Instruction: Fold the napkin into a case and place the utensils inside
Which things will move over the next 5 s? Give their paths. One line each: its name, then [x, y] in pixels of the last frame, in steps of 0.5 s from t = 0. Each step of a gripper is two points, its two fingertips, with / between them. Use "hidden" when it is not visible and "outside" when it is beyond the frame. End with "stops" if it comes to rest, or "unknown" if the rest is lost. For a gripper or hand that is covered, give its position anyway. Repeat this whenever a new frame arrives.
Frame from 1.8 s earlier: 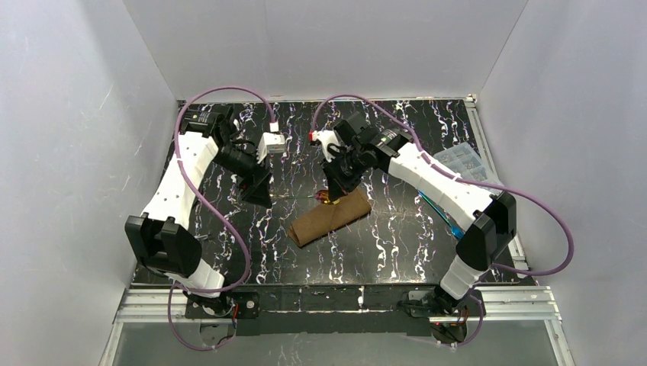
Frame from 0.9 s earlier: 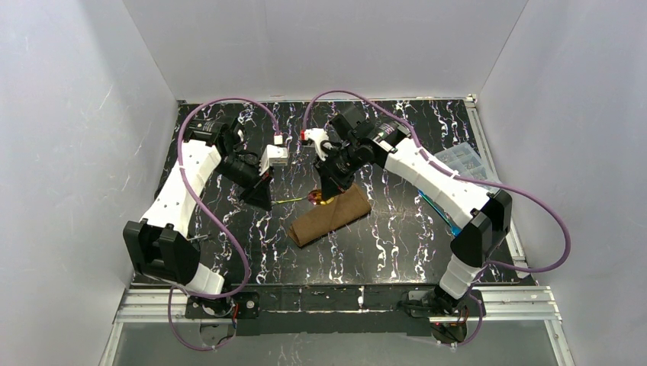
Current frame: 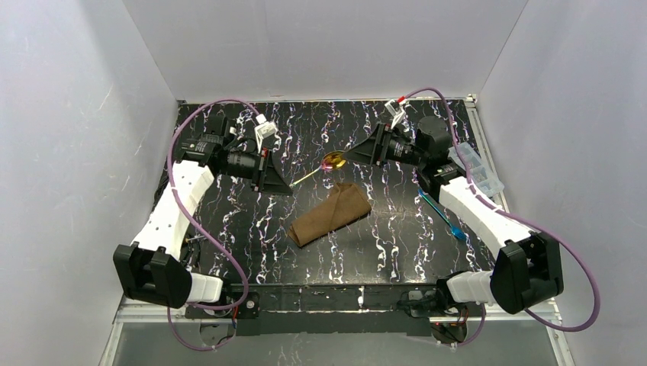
iridescent gold spoon: [318, 170] [321, 166] [330, 174] [355, 198] [361, 198] [360, 200] [352, 203] [345, 205] [342, 209] stops
left gripper: [290, 193]/[292, 188] [295, 190]/[297, 185] [302, 197]/[304, 192] [301, 227]/[306, 222] [300, 236]/[306, 231] [299, 239]/[305, 234] [297, 240]/[304, 235] [297, 241]/[303, 236] [297, 241]/[303, 236] [290, 243]/[299, 237] [282, 229]/[292, 227]
right gripper: [344, 153]/[347, 158] [337, 148]/[340, 153] [352, 155]/[355, 160] [376, 175]/[380, 179] [381, 177]/[385, 181] [381, 178]/[385, 183] [372, 183]/[376, 187] [362, 187]/[366, 191] [351, 192]/[361, 196] [384, 176]/[397, 184] [422, 190]/[435, 200]

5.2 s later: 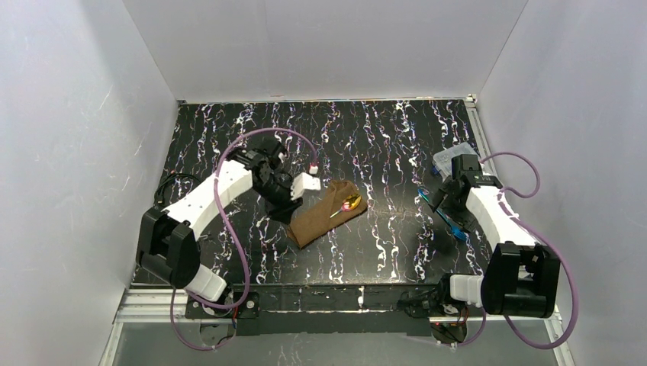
blue fork: [443, 215] [443, 215] [440, 216] [436, 216] [432, 219] [402, 209] [392, 208] [390, 210] [376, 208] [350, 204] [325, 200]
left gripper: [280, 221]/[289, 221] [277, 216]/[286, 216] [275, 214]/[283, 214] [274, 212]/[282, 212] [274, 212]/[282, 212] [273, 210]/[281, 210] [273, 211]/[281, 211] [271, 213]/[280, 213] [273, 210]/[280, 207] [277, 203]/[281, 195] [281, 196]/[282, 182]
right gripper: [432, 202]/[445, 213] [426, 198]/[438, 208] [422, 198]/[433, 208] [419, 201]/[430, 210] [423, 212]/[431, 217] [399, 201]/[405, 202] [389, 200]/[395, 201] [387, 202]/[393, 203] [373, 202]/[379, 204] [349, 201]/[354, 203] [325, 199]/[330, 202]

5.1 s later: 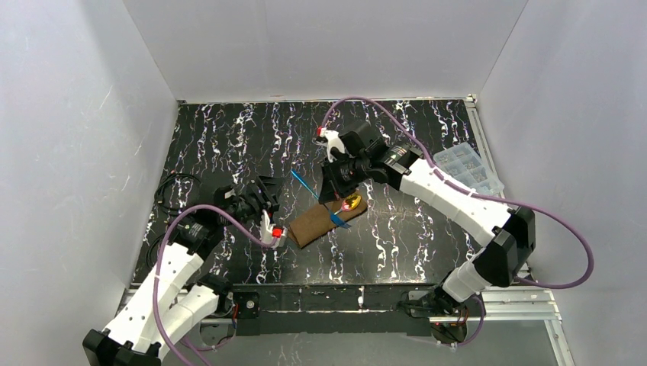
blue fork: [319, 199] [305, 207] [299, 199] [294, 184] [290, 172] [289, 164] [289, 163] [289, 163] [290, 162] [343, 151] [371, 162]
left gripper: [282, 194]/[282, 179] [280, 193]/[281, 178] [278, 186]/[277, 178] [272, 174]/[269, 169] [268, 166]/[265, 161] [267, 160]/[264, 155] [267, 159]/[264, 155] [267, 159]/[264, 155] [268, 170]/[262, 165] [292, 225]/[292, 211] [286, 228]/[306, 212]
right gripper: [319, 199]/[325, 202] [302, 205]/[308, 207] [298, 204]/[306, 205] [328, 170]/[347, 177] [328, 164]/[343, 179] [320, 162]/[332, 179] [317, 162]/[325, 176] [316, 166]/[320, 172] [322, 159]/[325, 164] [376, 148]/[379, 154] [403, 153]/[408, 161]

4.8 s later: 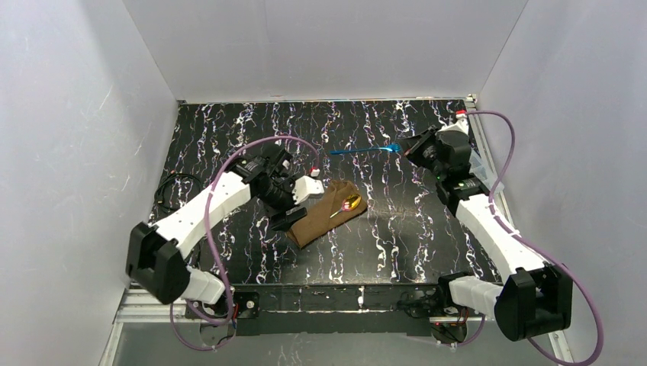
blue fork: [367, 151] [376, 177] [373, 185] [362, 191] [355, 196] [344, 199] [334, 203] [335, 206] [338, 210] stops
left gripper: [285, 228]/[304, 212] [287, 228]/[308, 212] [284, 230]/[306, 219] [286, 233]/[304, 227] [288, 233]/[301, 228] [287, 233]/[300, 228] [287, 233]/[299, 228] [287, 233]/[299, 228] [287, 233]/[299, 228] [276, 225]/[295, 220] [257, 202]/[273, 184]
right gripper: [401, 145]/[406, 155] [405, 163]/[409, 169] [398, 168]/[402, 174] [387, 171]/[391, 177] [377, 176]/[381, 182] [363, 180]/[367, 186] [351, 185]/[355, 190] [348, 190]/[355, 195] [347, 194]/[357, 199] [359, 179]/[374, 184] [387, 174]/[402, 182]

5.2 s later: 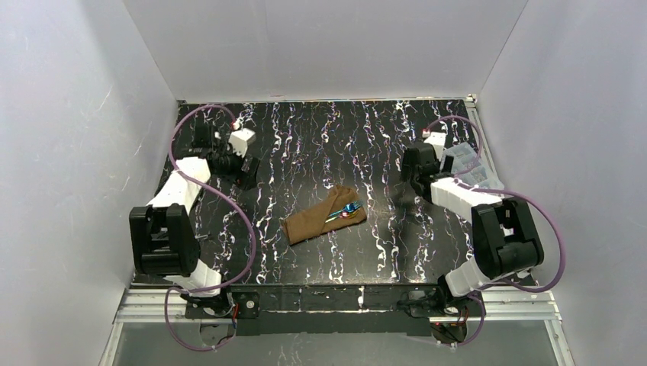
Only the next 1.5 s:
left gripper: [248, 188]/[258, 162] [251, 202]/[255, 178] [251, 208]/[252, 187] [250, 209]/[251, 190]
right gripper: [402, 176]/[417, 185] [416, 193]/[432, 201] [413, 204]/[432, 210] [410, 204]/[430, 210]

